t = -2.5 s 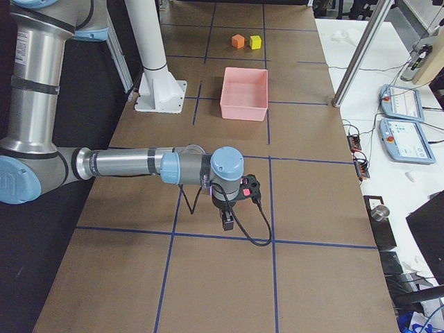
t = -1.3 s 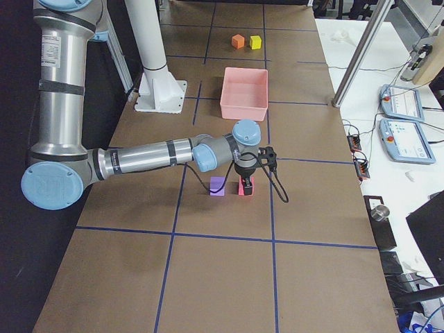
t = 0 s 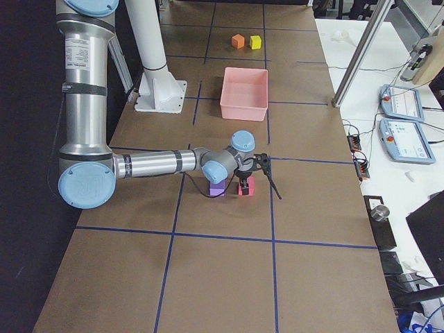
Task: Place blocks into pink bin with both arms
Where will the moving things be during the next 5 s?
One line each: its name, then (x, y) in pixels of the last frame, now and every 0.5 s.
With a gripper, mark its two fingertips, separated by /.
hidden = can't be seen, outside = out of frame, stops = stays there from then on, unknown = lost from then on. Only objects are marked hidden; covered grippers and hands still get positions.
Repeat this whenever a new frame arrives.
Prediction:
red block: (246, 186) (247, 183) (254, 159) (259, 130) (251, 116) (242, 102) (242, 101) (242, 101) (242, 101) (242, 101) hidden
robot's left gripper: outside outside outside outside outside outside (252, 7)/(251, 12) (257, 21)/(258, 26) (257, 33)/(259, 39) (254, 39)/(256, 45) (254, 41)/(255, 46)
robot's right gripper: (242, 175)/(244, 193) (243, 177)/(246, 193) (251, 162)/(253, 173) (261, 117)/(261, 127) (251, 83)/(249, 91) (243, 76)/(241, 88) (256, 84)/(256, 95) (271, 100)/(274, 114) (270, 109)/(275, 123) (269, 111)/(274, 125) (269, 114)/(273, 128)

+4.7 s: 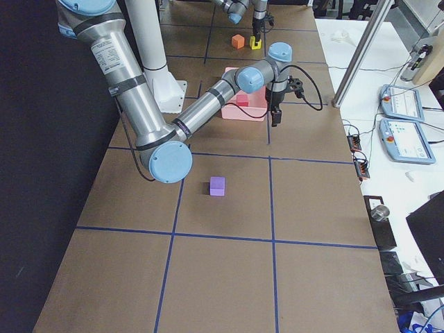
purple block: (217, 186) (217, 186) (217, 186) (217, 186) (217, 186) (217, 186) (217, 186) (217, 186) (227, 168) (235, 146) (235, 116)
yellow block: (255, 42) (259, 41) (263, 40) (261, 51) (249, 87) (251, 89) (253, 90) stops
robot's left gripper: (254, 40)/(255, 46) (256, 41)/(257, 45) (263, 37)/(264, 41) (259, 49)/(261, 53) (249, 63)/(251, 70) (248, 64)/(250, 71) (248, 63)/(250, 71) (248, 64)/(250, 71) (248, 62)/(249, 70) (251, 54)/(249, 61) (257, 38)/(252, 45)
robot's right gripper: (269, 111)/(274, 126) (266, 117)/(271, 131) (251, 129)/(257, 144) (235, 146)/(241, 163) (224, 162)/(228, 180) (224, 167)/(225, 185) (219, 173)/(220, 190) (215, 181)/(216, 198) (220, 173)/(221, 185) (239, 138)/(239, 148) (248, 96)/(247, 104)

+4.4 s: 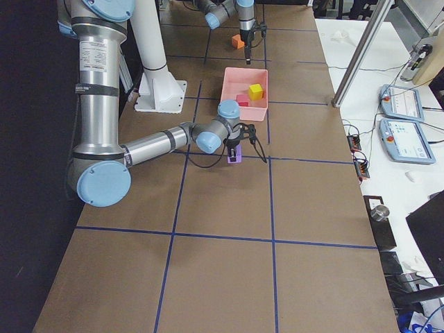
purple block: (234, 154) (235, 124) (236, 94) (235, 76) (234, 84) (232, 93) stops
robot's left gripper: (249, 57)/(248, 65) (256, 43)/(251, 50) (255, 30)/(249, 36) (250, 28)/(243, 34) (247, 30)/(240, 35) (242, 36)/(234, 41) (240, 37)/(232, 41) (240, 34)/(232, 38) (240, 35)/(232, 39) (237, 40)/(230, 44) (236, 43)/(231, 46)
robot's right gripper: (233, 149)/(233, 160) (248, 105)/(248, 115) (241, 77)/(238, 85) (235, 70)/(231, 80) (233, 71)/(229, 81) (232, 74)/(228, 85) (232, 76)/(227, 86) (231, 77)/(227, 87) (229, 80)/(225, 90) stops

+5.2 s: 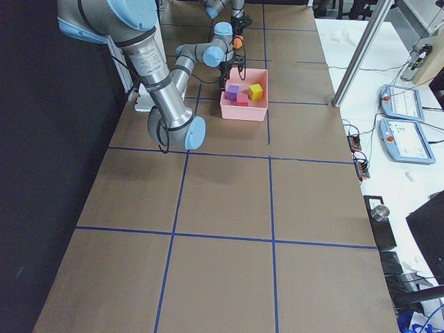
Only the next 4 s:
orange block: (237, 42) hidden hidden hidden hidden (234, 82) stops
robot's left gripper: (237, 41)/(232, 44) (244, 36)/(240, 39) (244, 41)/(242, 46) (237, 55)/(235, 62) (244, 48)/(240, 56) (261, 23)/(254, 30) outside/(252, 1) outside outside
robot's right gripper: (228, 80)/(224, 91) (236, 82)/(234, 94) (246, 96)/(247, 110) (249, 116)/(254, 131) (244, 137)/(251, 153) (232, 169)/(241, 187) (210, 194)/(216, 218) (207, 198)/(211, 222) (207, 198)/(211, 223)

